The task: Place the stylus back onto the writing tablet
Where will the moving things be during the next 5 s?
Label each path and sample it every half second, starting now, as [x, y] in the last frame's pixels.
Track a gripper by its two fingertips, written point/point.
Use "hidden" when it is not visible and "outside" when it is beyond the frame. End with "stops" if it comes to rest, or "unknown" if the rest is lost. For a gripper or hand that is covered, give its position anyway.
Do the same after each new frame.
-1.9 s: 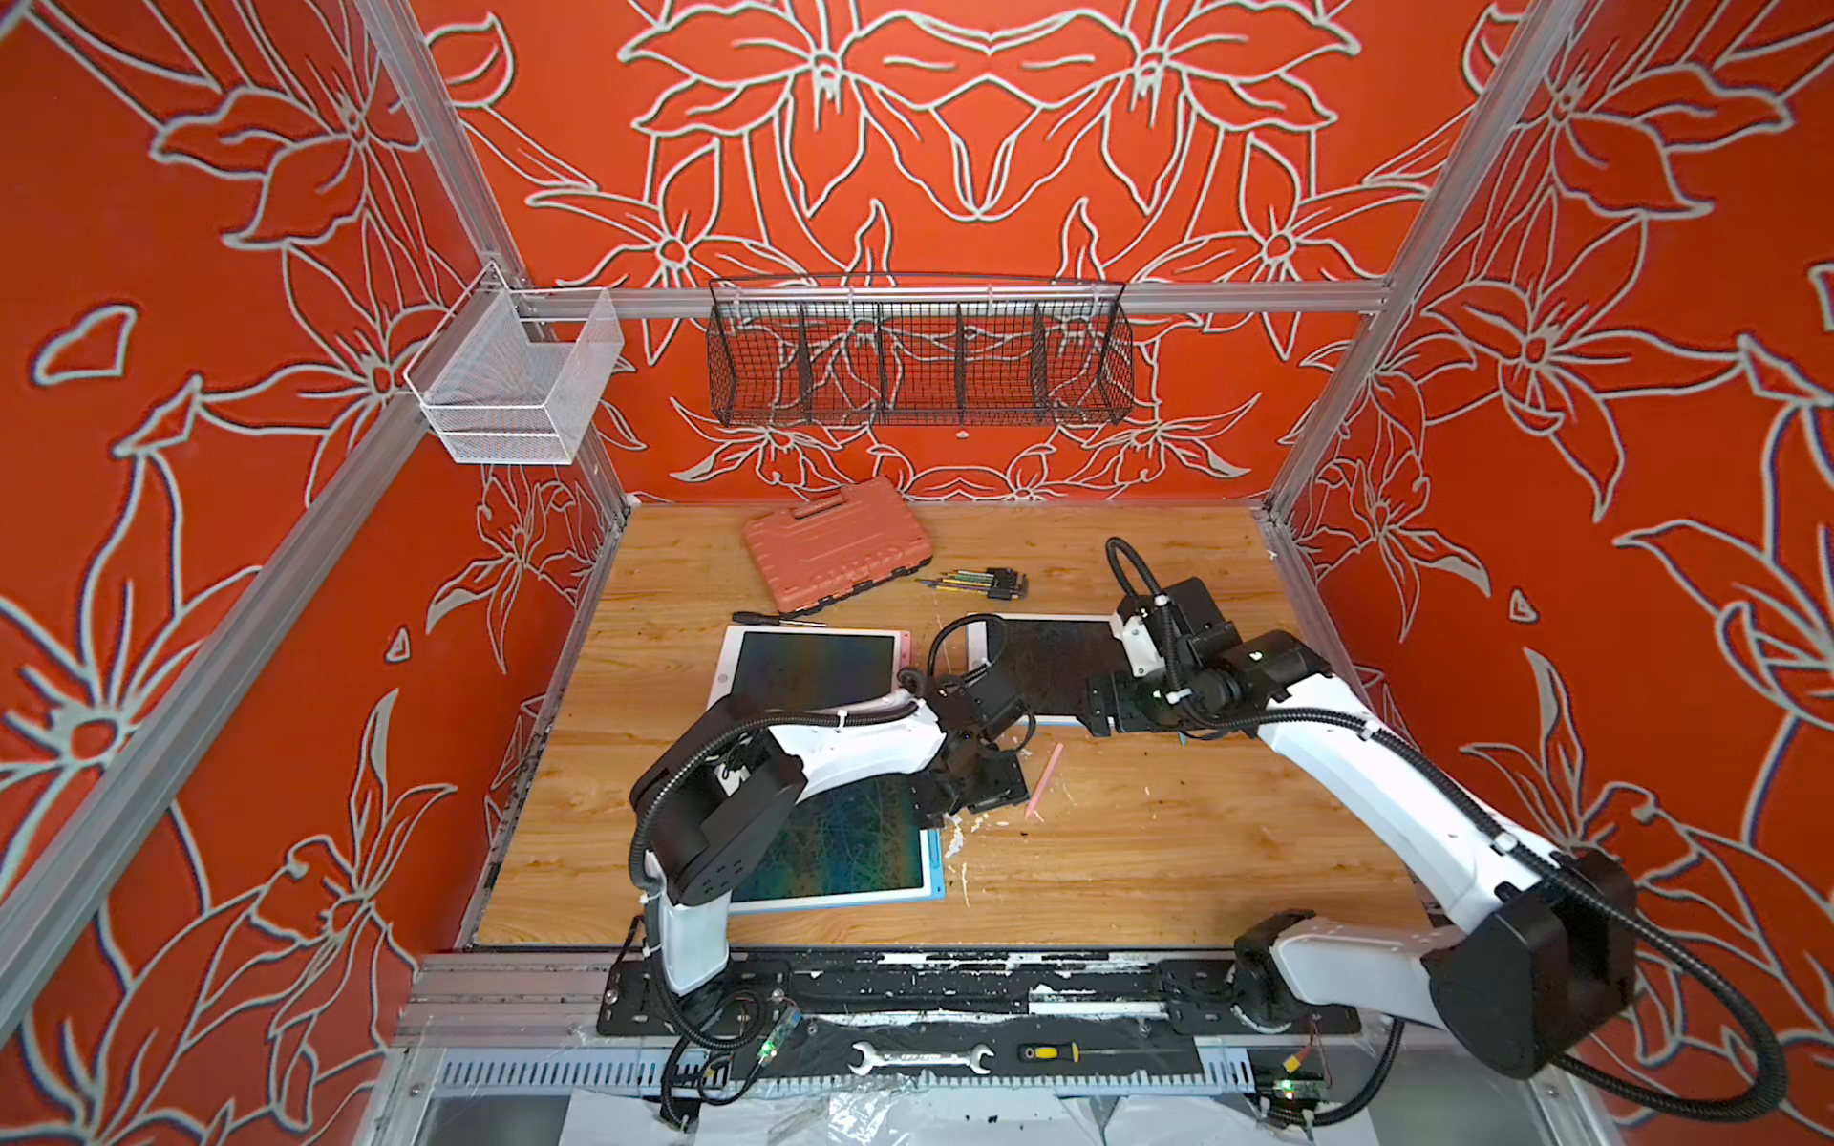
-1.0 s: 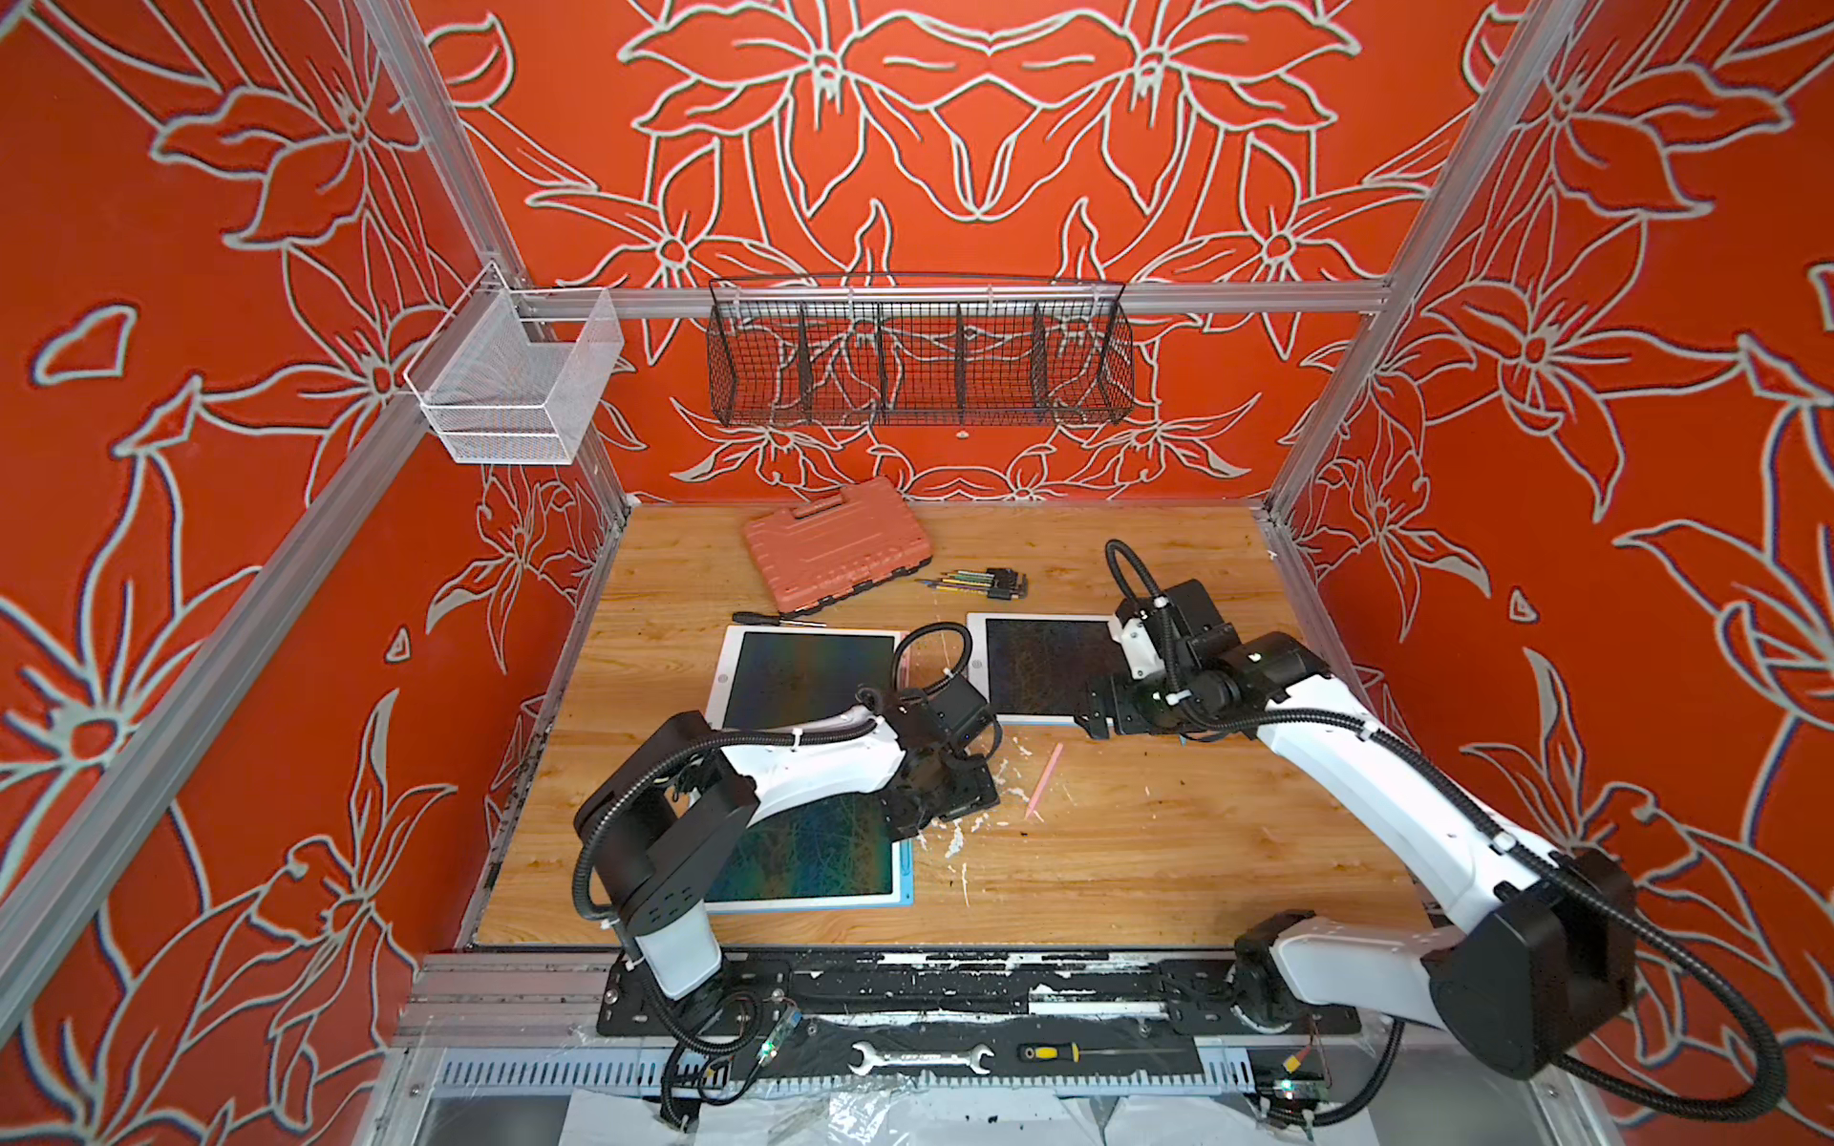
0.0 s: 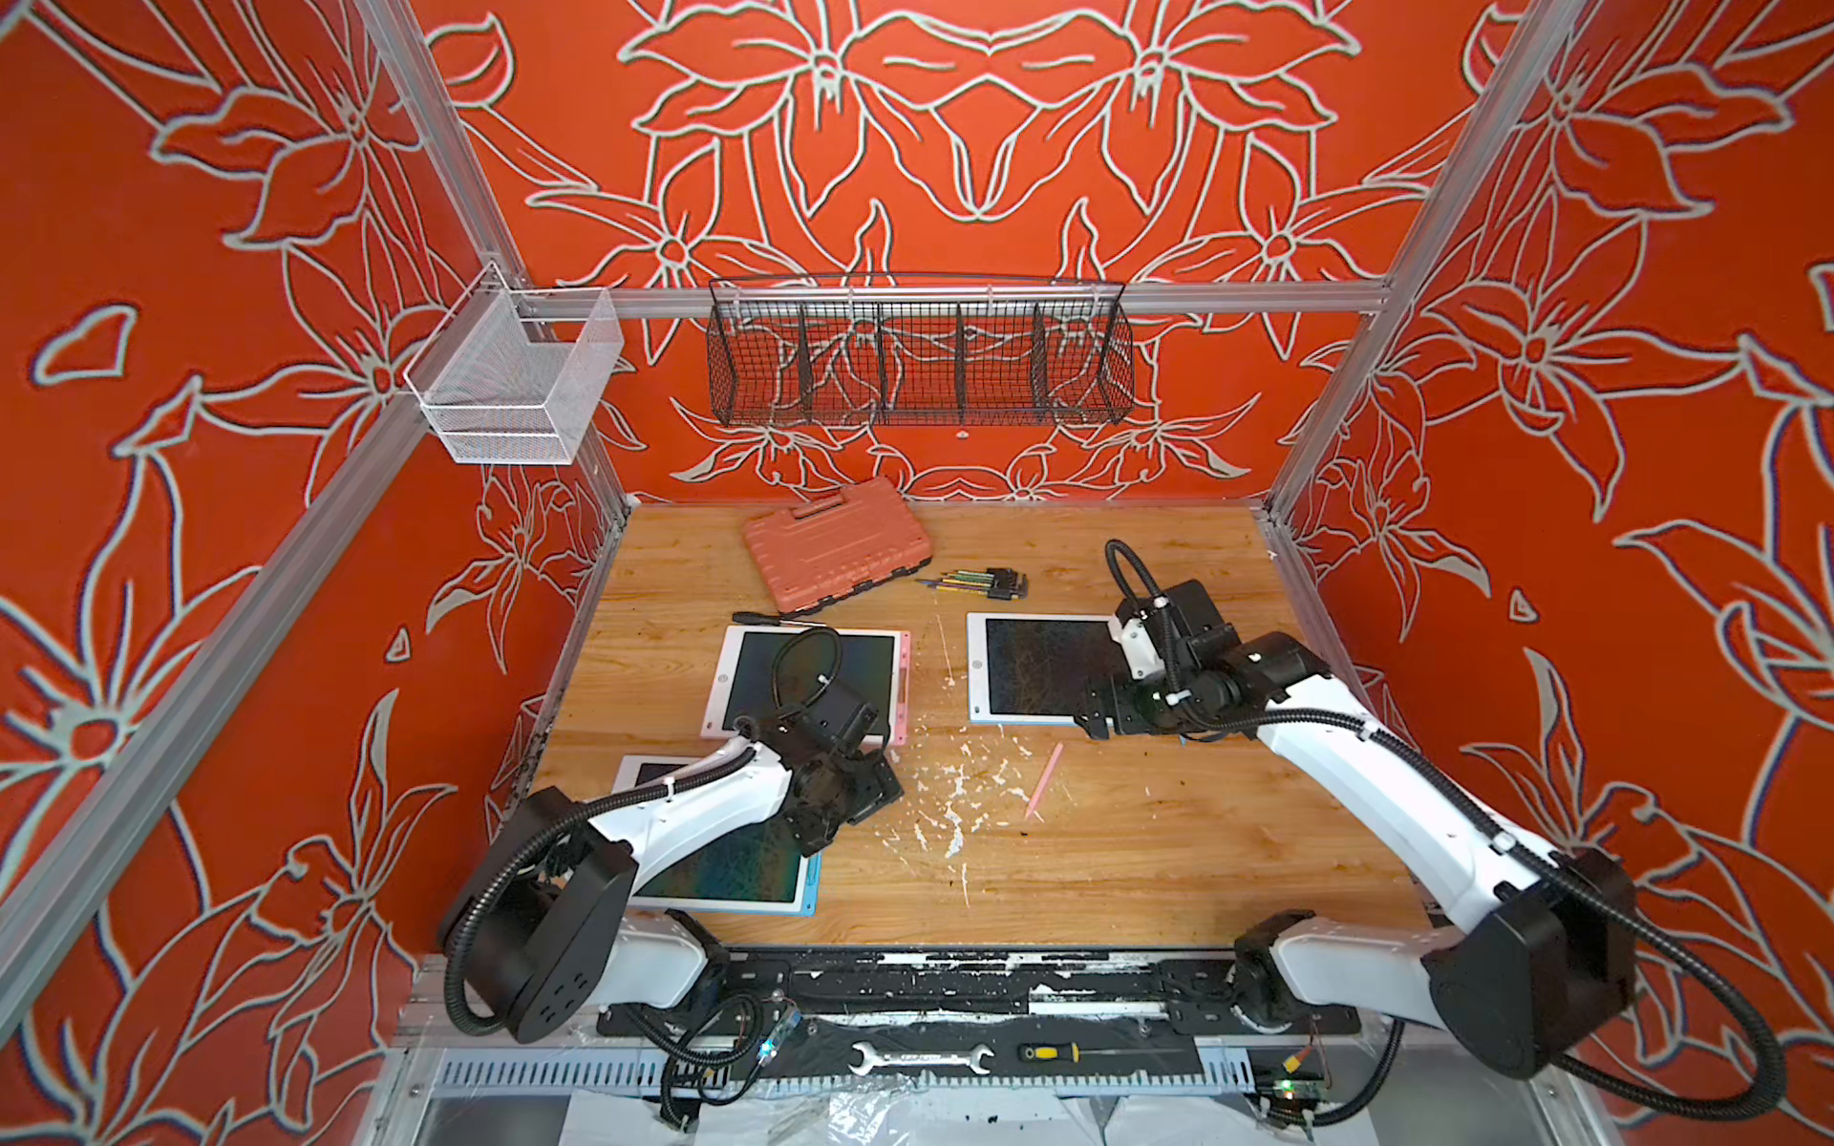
white writing tablet with blue edge: [714, 831] [697, 831] [682, 831] stops
left gripper: [811, 848]/[883, 802] [793, 848]/[864, 798] [778, 854]/[851, 803] [792, 843]/[870, 798] [836, 809]/[924, 775] [892, 764]/[983, 738] [938, 719]/[1018, 698] [957, 702]/[1029, 679] [945, 690]/[1021, 661] stops
right gripper: [1083, 713]/[1103, 733] [1083, 713]/[1103, 733] [1083, 713]/[1103, 733] [1082, 713]/[1103, 733] [1078, 713]/[1101, 733] [1094, 681]/[1149, 703] [1127, 647]/[1200, 679] [1149, 630]/[1224, 665] [1141, 622]/[1213, 656] [1133, 620]/[1200, 655] [1126, 621]/[1186, 658]

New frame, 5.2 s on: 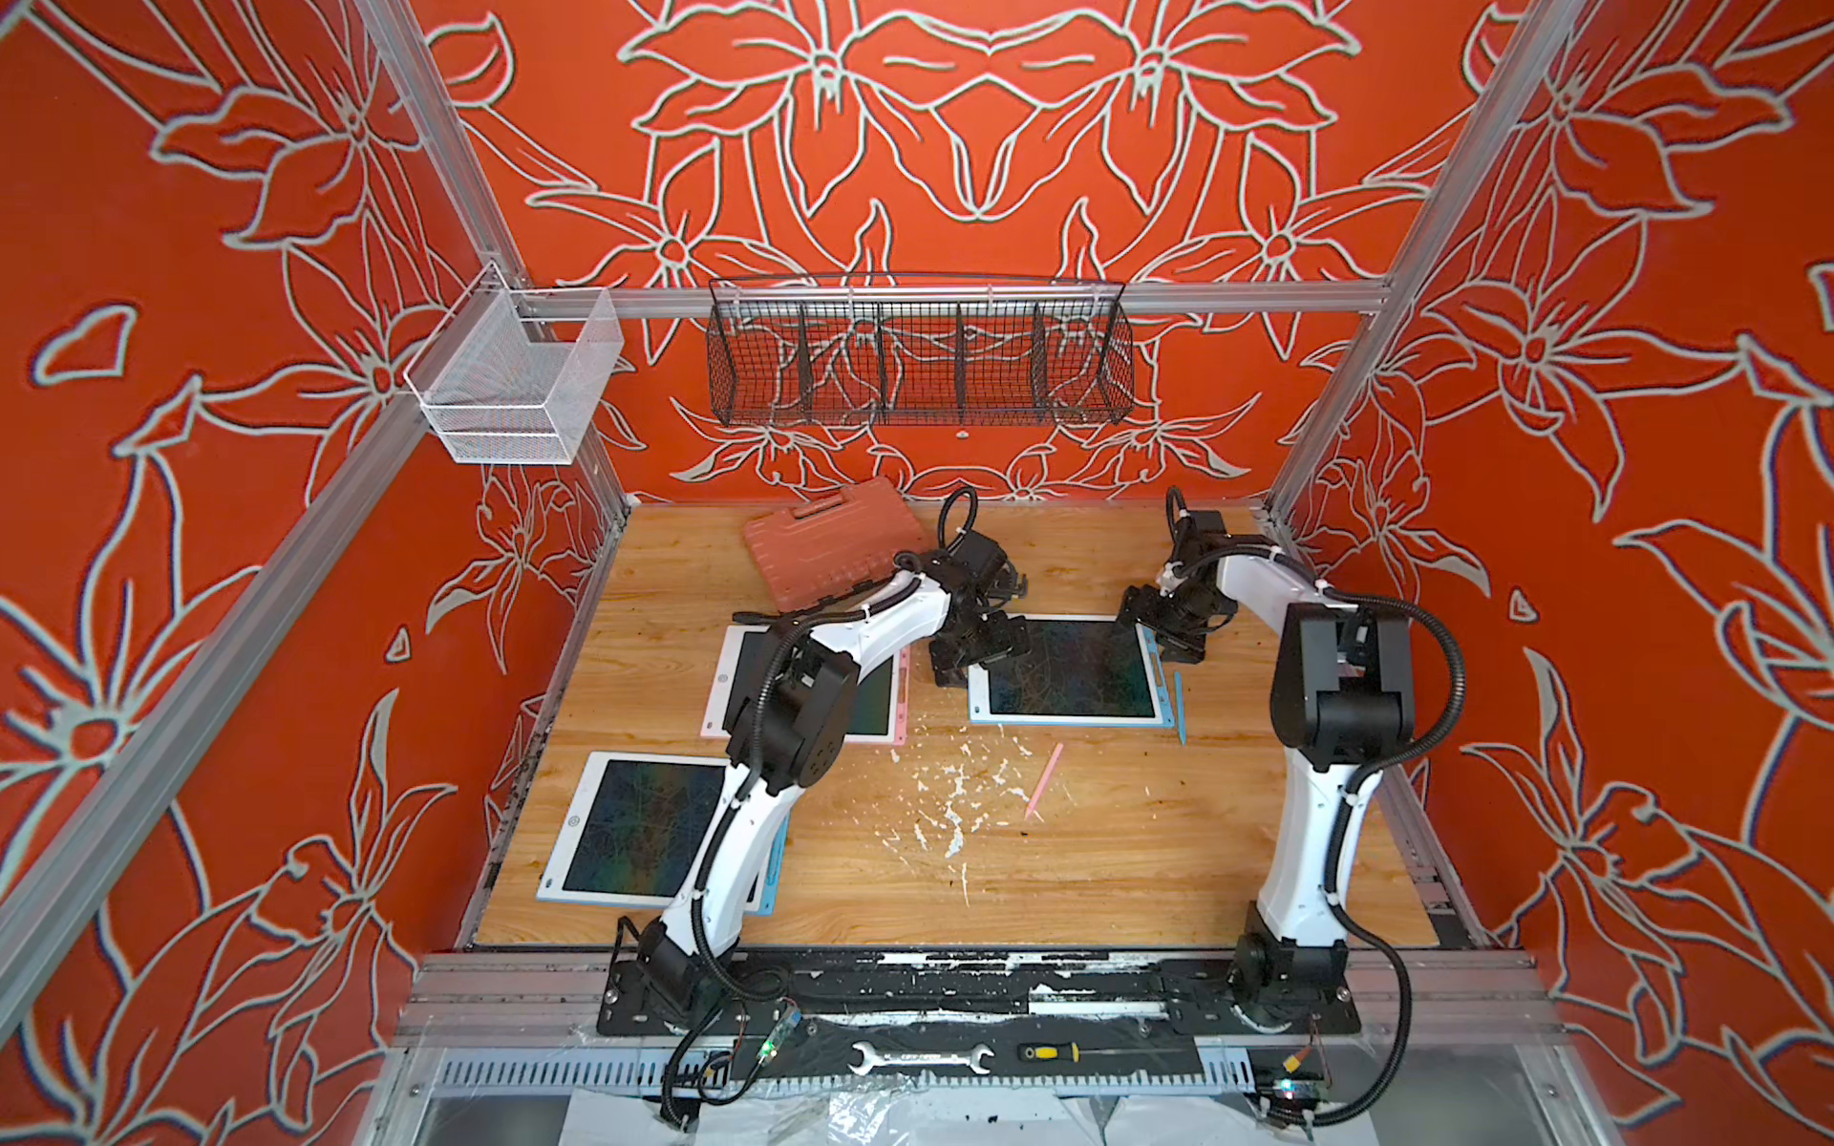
white writing tablet with blue edge: [1066, 670] [1062, 677] [1053, 693] [1049, 707] [1049, 711] [1051, 716] stops
left gripper: [940, 685]/[1020, 650] [934, 691]/[1014, 656] [924, 708]/[1005, 673] [920, 724]/[1000, 687] [920, 730]/[1000, 692] [923, 739]/[1000, 699] [918, 740]/[996, 704] [913, 742]/[993, 709] [896, 732]/[978, 708] [862, 696]/[942, 684] [846, 680]/[924, 674]
right gripper: [1123, 622]/[1181, 659] [1119, 628]/[1176, 667] [1109, 644]/[1168, 684] [1102, 658]/[1163, 698] [1100, 662]/[1163, 702] [1098, 665]/[1163, 705] [1094, 663]/[1165, 700] [1090, 662]/[1166, 695] [1099, 664]/[1177, 696] [1103, 673]/[1183, 704] [1106, 663]/[1186, 686]

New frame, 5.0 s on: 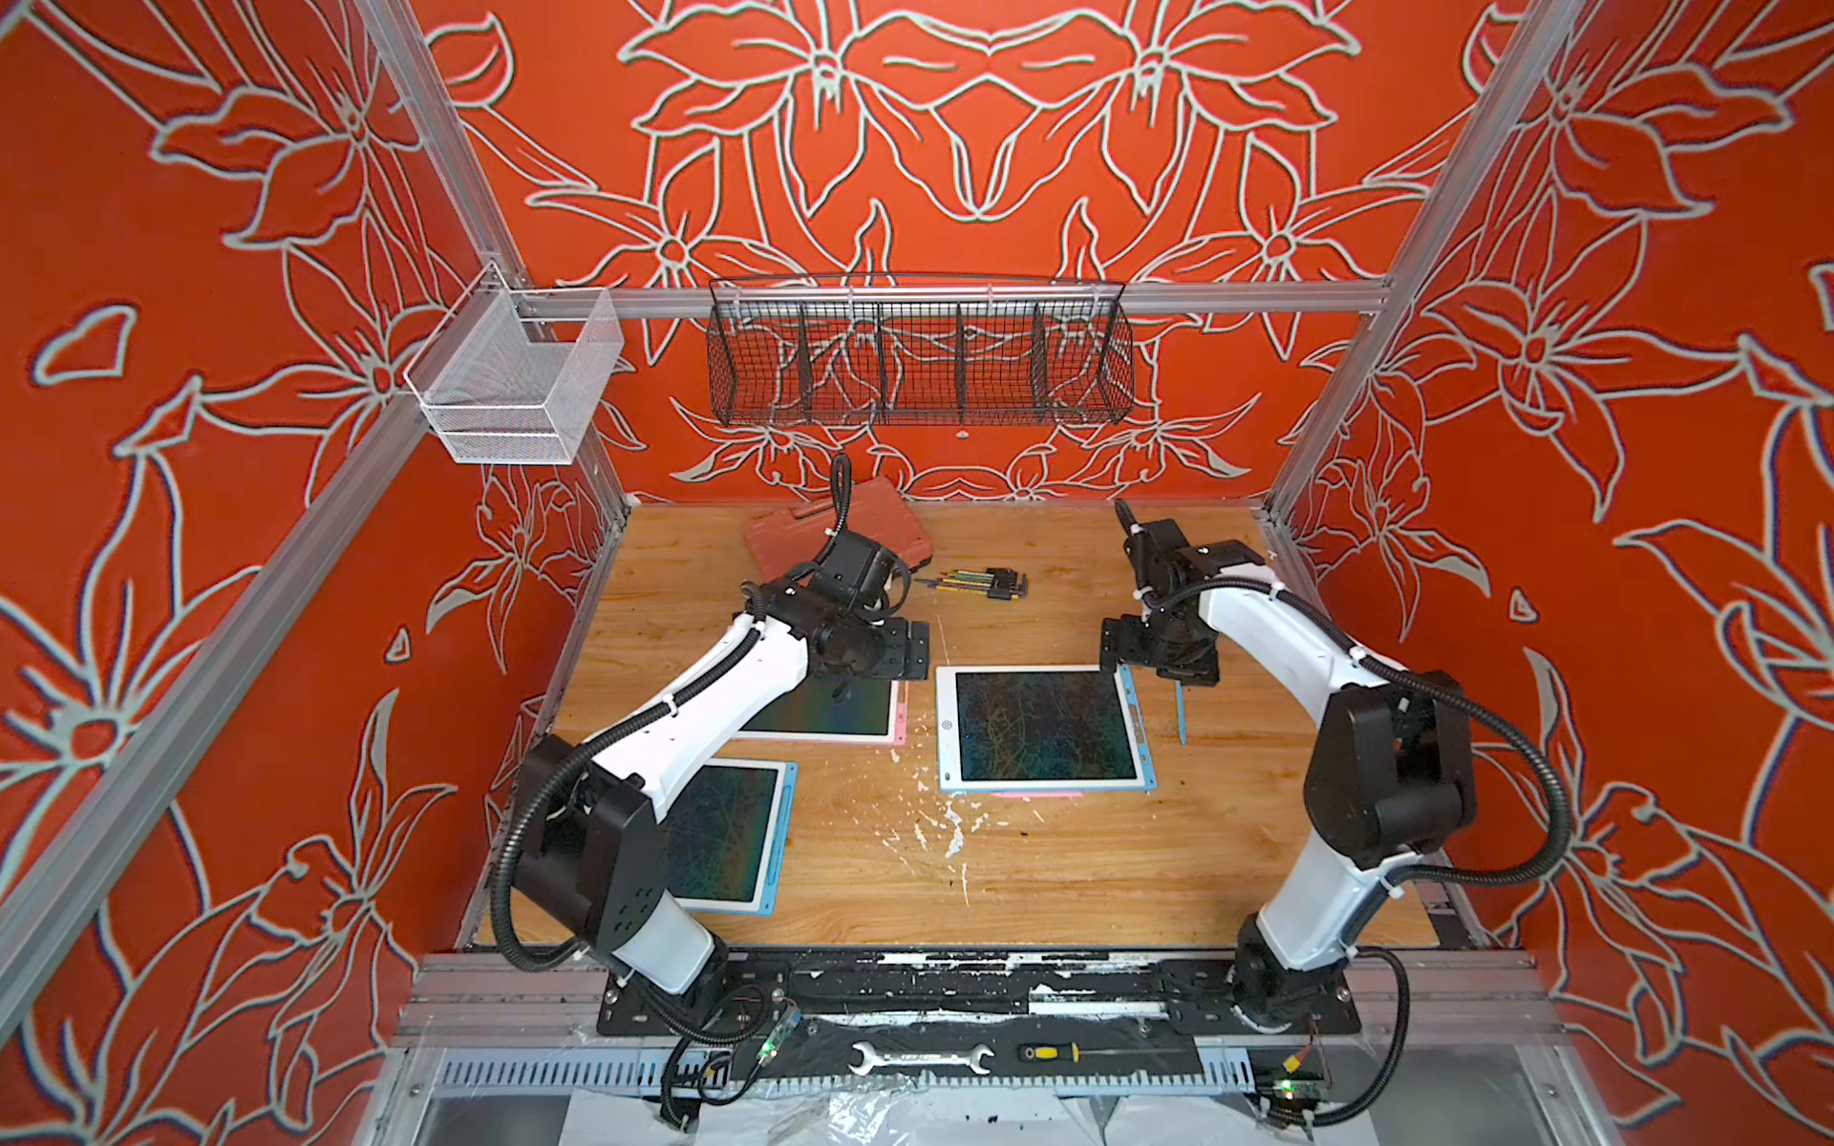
left gripper: [845, 679]/[923, 673] [866, 681]/[940, 676] [883, 683]/[954, 681] [883, 688]/[954, 686] [883, 690]/[954, 689] [883, 694]/[954, 694] stops
right gripper: [1106, 662]/[1186, 685] [1124, 668]/[1201, 691] [1140, 674]/[1211, 697] [1148, 681]/[1202, 699] [1155, 692]/[1194, 704] [1159, 696]/[1189, 706] stops

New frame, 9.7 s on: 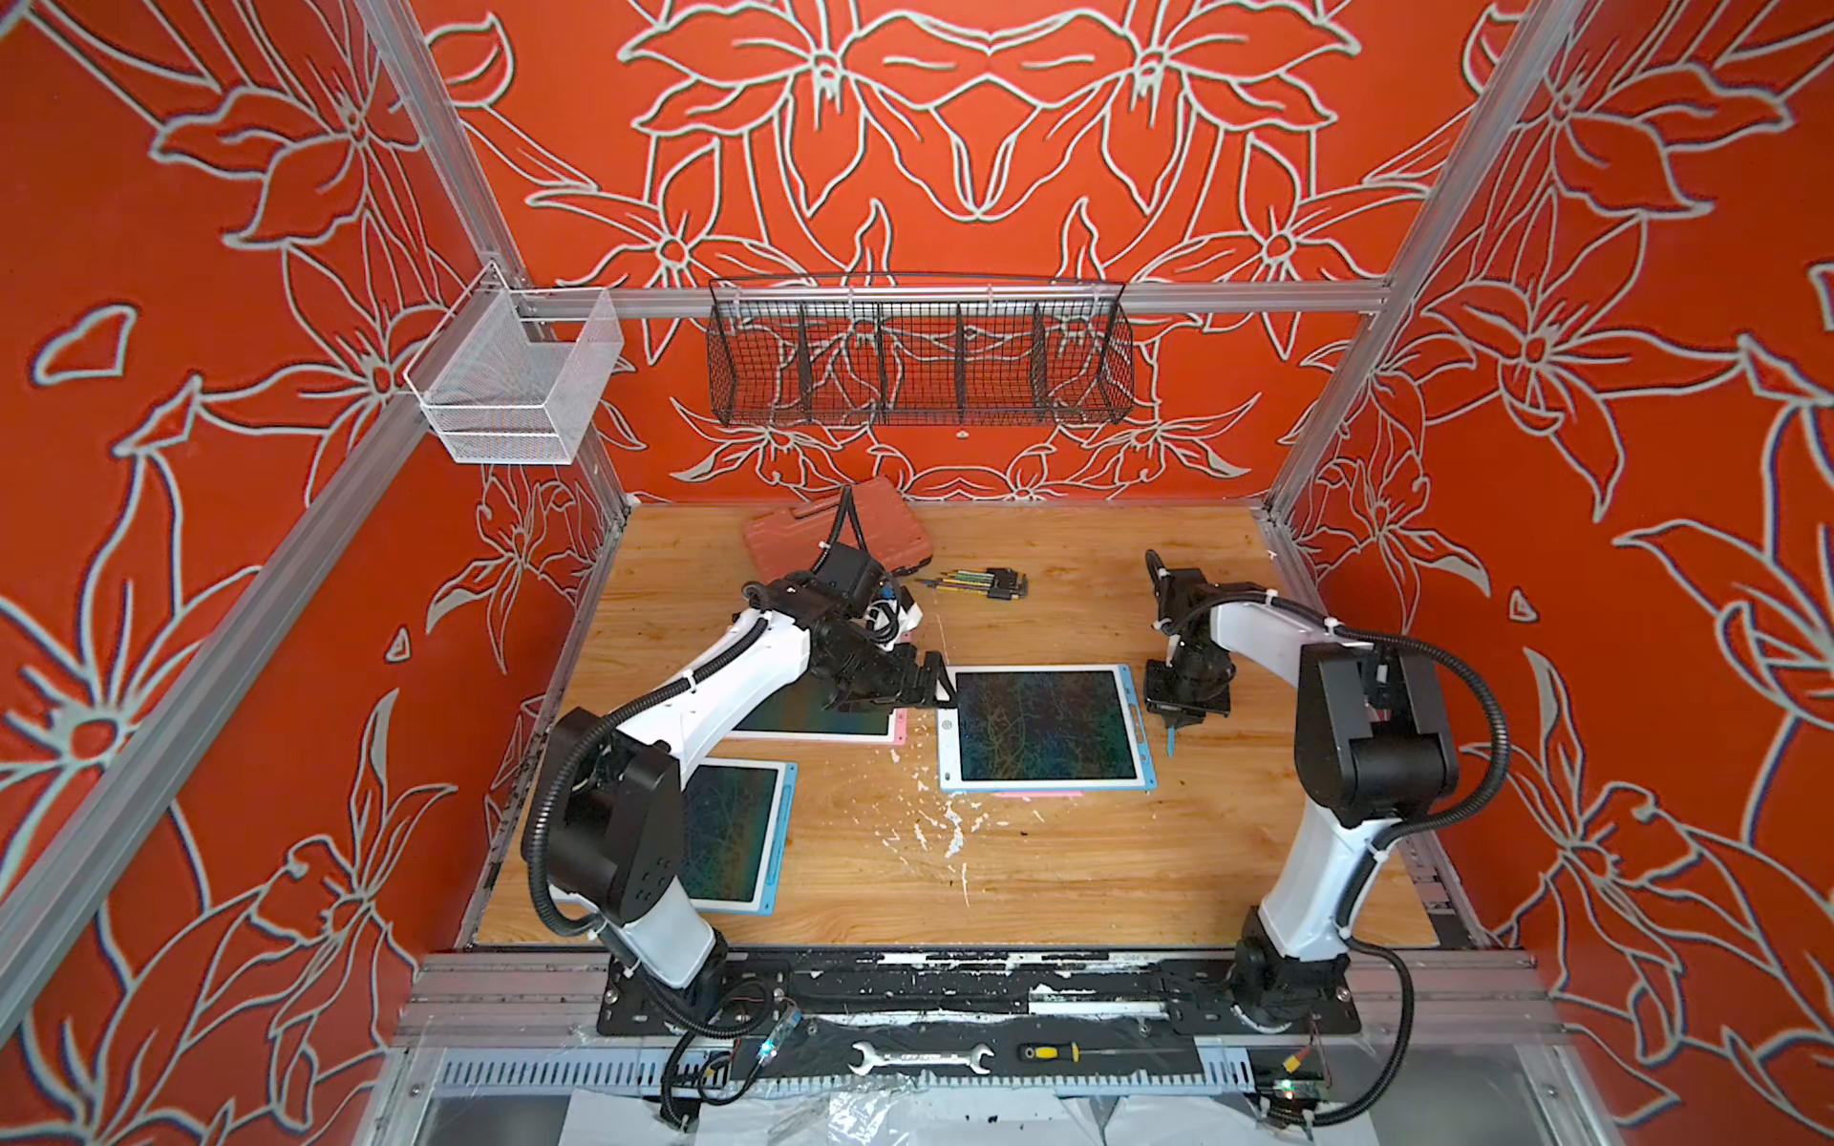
blue stylus: [1175, 725] [1175, 725] [1172, 725] [1172, 725] [1172, 725] [1194, 721] hidden hidden hidden [1307, 702] [1307, 702]
left gripper: [883, 705]/[954, 705] [883, 705]/[954, 705] [883, 705]/[954, 705] [883, 705]/[954, 705] [883, 705]/[954, 705] [883, 705]/[954, 705] [883, 705]/[954, 705] [883, 703]/[954, 702] [888, 692]/[960, 688] [923, 674]/[994, 669] [977, 661]/[1047, 656]
right gripper: [1161, 716]/[1186, 725] [1161, 716]/[1186, 725] [1158, 716]/[1183, 725] [1158, 718]/[1183, 727] [1158, 719]/[1183, 728] [1147, 716]/[1177, 724] [1137, 713]/[1170, 722] [1138, 703]/[1183, 713] [1151, 688]/[1213, 704] [1179, 677]/[1249, 702] [1212, 672]/[1283, 703]

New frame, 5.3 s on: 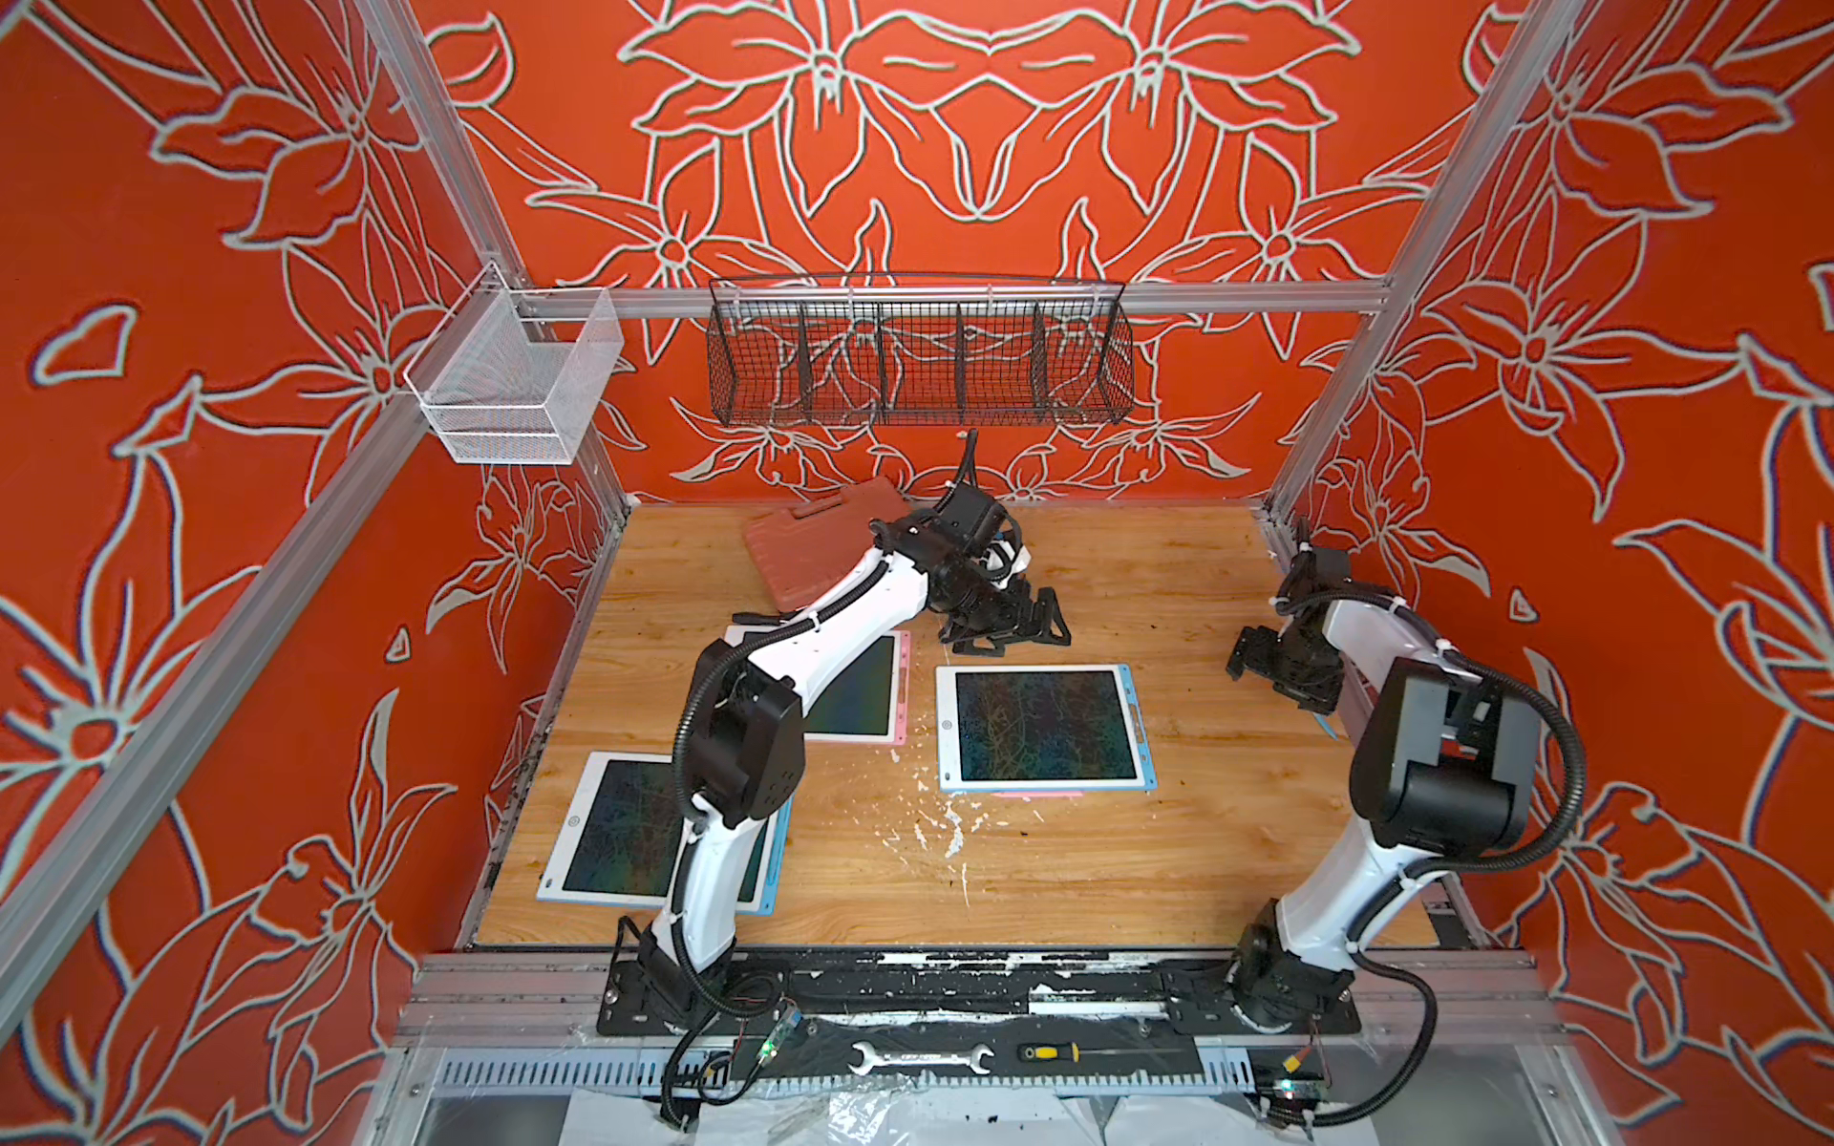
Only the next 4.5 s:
blue stylus: [1307, 702] [1307, 702] [1307, 702] [1303, 705] [1294, 709] [1285, 702] [1273, 701] [1253, 709] [1224, 717] [1213, 719]
right gripper: [1232, 670]/[1304, 705] [1259, 663]/[1328, 702] [1269, 657]/[1335, 699] [1267, 666]/[1325, 703] [1274, 683]/[1312, 711] [1273, 693]/[1297, 711] [1262, 696]/[1282, 712] [1242, 703]/[1262, 716] [1213, 711]/[1233, 723] [1202, 713]/[1222, 725]

